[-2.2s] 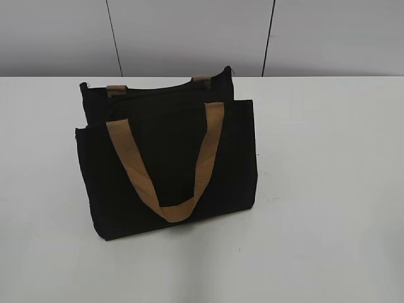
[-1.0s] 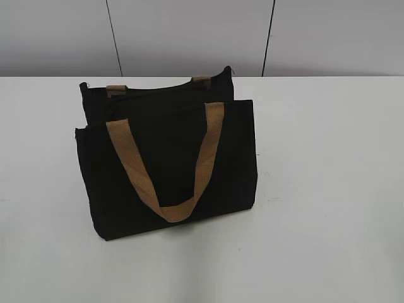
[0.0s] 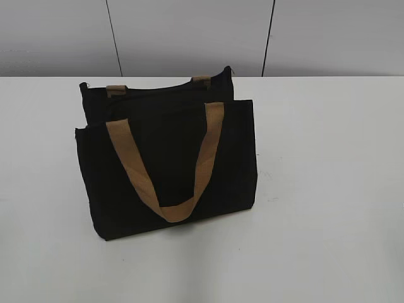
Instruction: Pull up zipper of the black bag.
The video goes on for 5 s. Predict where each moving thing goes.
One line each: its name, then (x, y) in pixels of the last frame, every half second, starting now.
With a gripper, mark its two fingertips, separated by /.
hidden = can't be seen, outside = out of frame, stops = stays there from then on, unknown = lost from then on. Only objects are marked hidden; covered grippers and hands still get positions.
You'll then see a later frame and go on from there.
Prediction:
left gripper: outside outside outside (13, 103)/(8, 148) (42, 120)/(41, 160) (75, 140)/(80, 175) (99, 157)/(106, 185) (101, 167)/(107, 186) (100, 165)/(102, 173) (87, 137)/(88, 146) (67, 116)/(68, 126)

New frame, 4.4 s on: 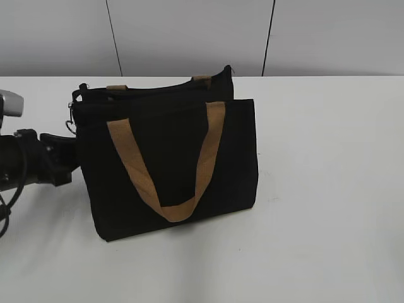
metal zipper pull with ring: (71, 119) (75, 115) (80, 111) (83, 109) (83, 109) (83, 109) (81, 105) (79, 101) stops
left gripper: (92, 143)/(93, 152) (72, 121)/(74, 132) (53, 100)/(54, 111) (42, 88)/(43, 100) (42, 88)/(43, 100) (42, 88)/(43, 100) (38, 81)/(40, 92) (35, 74)/(36, 84) stops

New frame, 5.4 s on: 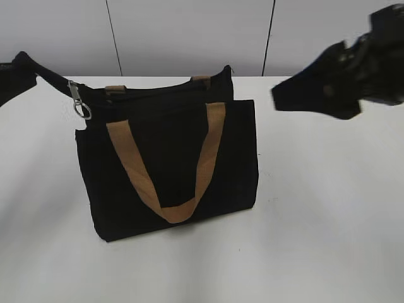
black tote bag with tan handles: (165, 153) (165, 153) (165, 153) (165, 153) (165, 153) (165, 153) (165, 153) (165, 153) (166, 153) (168, 153) (173, 150)
metal zipper pull with ring: (79, 100) (80, 100) (80, 100) (80, 100) (80, 100) (78, 100) (77, 100) (73, 98) (83, 89) (111, 84) (146, 89)
left gripper: (34, 73)/(36, 83) (34, 73)/(36, 83) (34, 73)/(36, 83) (34, 73)/(36, 83) (34, 73)/(36, 83) (34, 73)/(36, 83) (35, 73)/(37, 83) (34, 72)/(36, 82) (34, 71)/(36, 82) (31, 67)/(34, 78) (28, 66)/(30, 78)
right gripper: (275, 107)/(273, 90) (122, 120)/(137, 85) (77, 126)/(87, 87) (49, 131)/(61, 93) (49, 129)/(67, 92) (49, 130)/(69, 93) (51, 135)/(73, 97) (51, 132)/(74, 97) (73, 113)/(88, 91) (116, 94)/(116, 80) (156, 93)/(151, 72)

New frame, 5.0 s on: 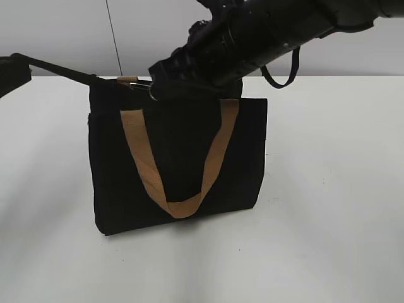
black tote bag with tan handles: (173, 150) (170, 151) (169, 151) (166, 153) stops
metal zipper pull with ring: (146, 89) (205, 79) (224, 79) (215, 89) (211, 93) stops
left gripper: (28, 66)/(30, 78) (21, 65)/(24, 78) (20, 65)/(23, 77) (19, 65)/(22, 77) (17, 67)/(19, 79) outside outside outside outside outside outside
right gripper: (156, 93)/(151, 72) (216, 78)/(212, 54) (232, 76)/(232, 49) (220, 79)/(229, 46) (213, 81)/(228, 44) (212, 81)/(228, 45) (244, 79)/(256, 39) (280, 77)/(288, 31) (346, 91)/(355, 36) (375, 113)/(384, 53) outside

